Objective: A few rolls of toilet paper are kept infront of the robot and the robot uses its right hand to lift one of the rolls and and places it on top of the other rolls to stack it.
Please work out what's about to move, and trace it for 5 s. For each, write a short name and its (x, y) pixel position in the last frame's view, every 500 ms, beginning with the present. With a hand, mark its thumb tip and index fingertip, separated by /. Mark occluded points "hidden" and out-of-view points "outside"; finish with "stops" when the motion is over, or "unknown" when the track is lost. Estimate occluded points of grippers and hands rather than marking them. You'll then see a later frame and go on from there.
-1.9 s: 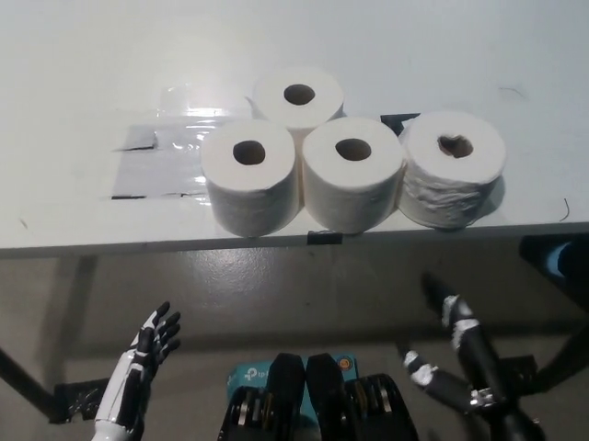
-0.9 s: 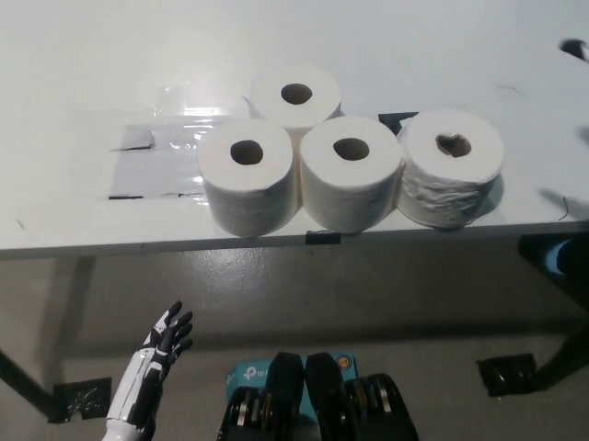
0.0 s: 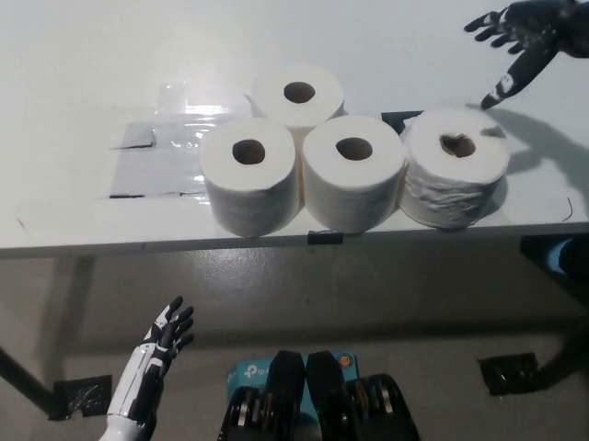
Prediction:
wrinkled white toilet paper roll: (453, 169) (453, 169) (453, 169) (453, 169) (455, 171) (459, 170) (472, 166) (511, 159) (534, 149) (514, 126) (503, 69)
left robot hand: (170, 325)/(180, 299) (172, 325)/(180, 299) (174, 325)/(182, 299) (174, 326)/(182, 299) (175, 326)/(185, 299) (176, 325)/(187, 298) (173, 324)/(183, 295) (162, 325)/(176, 298) (154, 328)/(170, 300) stops
right robot hand: (483, 106)/(466, 28) (467, 138)/(447, 64) (468, 147)/(444, 88) (459, 152)/(436, 91) (459, 156)/(431, 99) (460, 151)/(450, 114) (486, 146)/(481, 112) (536, 158)/(535, 119) (561, 166)/(566, 126) (540, 149)/(551, 111) (529, 93)/(539, 55)

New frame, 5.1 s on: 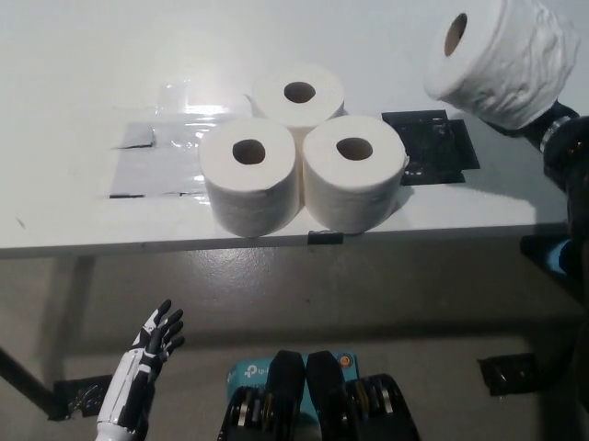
wrinkled white toilet paper roll: (502, 57) (438, 62) (397, 66) (383, 57) (367, 69) (357, 79) (348, 84) (334, 84) (316, 91) (308, 95) (302, 99)
left robot hand: (157, 331)/(168, 301) (159, 331)/(169, 301) (160, 331)/(170, 301) (161, 330)/(170, 300) (163, 328)/(170, 298) (162, 325)/(170, 296) (162, 322)/(171, 293) (163, 320)/(173, 291) (164, 319)/(174, 289) stops
right robot hand: (528, 81)/(538, 43) (470, 78)/(477, 40) (429, 77)/(429, 40) (416, 64)/(413, 28) (400, 66)/(391, 30) (388, 69)/(374, 33) (378, 66)/(361, 29) (359, 62)/(343, 24) (331, 68)/(316, 25) (317, 70)/(304, 23) (305, 76)/(286, 24)

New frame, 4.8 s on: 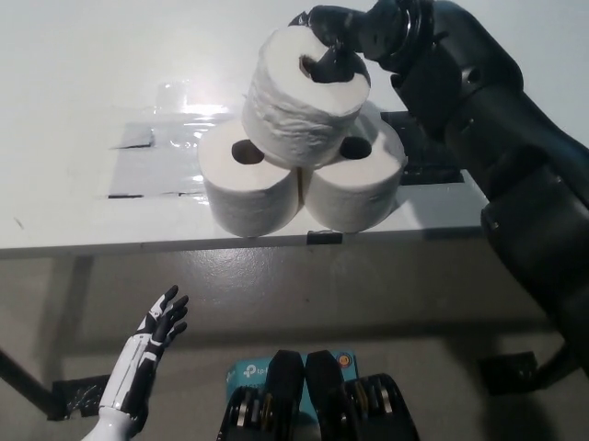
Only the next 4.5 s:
wrinkled white toilet paper roll: (306, 96) (297, 104) (290, 107) stops
left robot hand: (165, 318)/(176, 287) (168, 317)/(176, 287) (173, 313)/(183, 283) (183, 302)/(189, 271) (189, 290)/(194, 259) (190, 275)/(195, 249) (173, 246)/(179, 218) (160, 277)/(167, 249) (163, 305)/(169, 273) (163, 310)/(170, 279)
right robot hand: (309, 73)/(291, 24) (298, 81)/(279, 24) (294, 73)/(283, 0) outside outside (487, 99)/(532, 0) (477, 182)/(554, 54) (411, 272)/(470, 171) (395, 327)/(440, 248) (395, 332)/(435, 254)

